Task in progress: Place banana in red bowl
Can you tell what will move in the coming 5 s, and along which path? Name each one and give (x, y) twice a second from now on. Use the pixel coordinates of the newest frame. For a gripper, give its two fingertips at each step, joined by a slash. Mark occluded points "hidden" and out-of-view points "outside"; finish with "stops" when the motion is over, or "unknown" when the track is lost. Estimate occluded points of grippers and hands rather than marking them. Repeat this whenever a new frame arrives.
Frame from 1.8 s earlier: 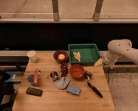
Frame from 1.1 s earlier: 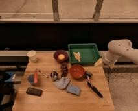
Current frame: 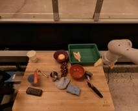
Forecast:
robot's right gripper: (96, 67)/(111, 68) (96, 66)/(110, 66) (86, 60)/(99, 58) (82, 54)/(94, 50) (81, 56)/(93, 51) (76, 56)/(87, 51) (76, 55)/(87, 51) (76, 56)/(87, 52) (77, 57)/(87, 54) (76, 59)/(86, 56) (73, 60)/(83, 57)

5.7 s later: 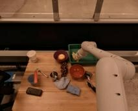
peeled toy banana: (76, 56) (78, 52) (79, 50) (79, 55) (79, 61) (78, 65) (77, 69) (77, 69) (77, 69) (77, 71) (77, 72)
robot's right gripper: (75, 60)/(78, 59) (78, 56)/(79, 56) (82, 51)/(82, 51) (83, 56)/(84, 56) (81, 63)/(82, 63) (79, 70)/(81, 70) (77, 72)/(81, 71) (78, 72)/(81, 71) (75, 73)/(84, 70) (73, 73)/(84, 70) (73, 73)/(85, 69)

